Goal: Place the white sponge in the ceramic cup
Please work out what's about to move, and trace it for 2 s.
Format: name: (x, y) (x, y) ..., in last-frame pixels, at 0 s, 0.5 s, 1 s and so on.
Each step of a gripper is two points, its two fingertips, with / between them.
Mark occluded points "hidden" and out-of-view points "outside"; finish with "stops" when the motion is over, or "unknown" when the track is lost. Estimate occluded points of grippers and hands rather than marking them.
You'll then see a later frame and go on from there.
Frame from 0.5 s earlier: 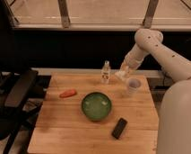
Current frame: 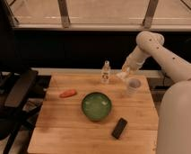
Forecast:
white sponge: (122, 76) (123, 77) (126, 79) (130, 81) (132, 83)
robot's right gripper: (124, 77)/(123, 76) (125, 79)/(124, 78) (129, 79)/(127, 78) (136, 85)/(127, 76) (141, 91)/(127, 77)

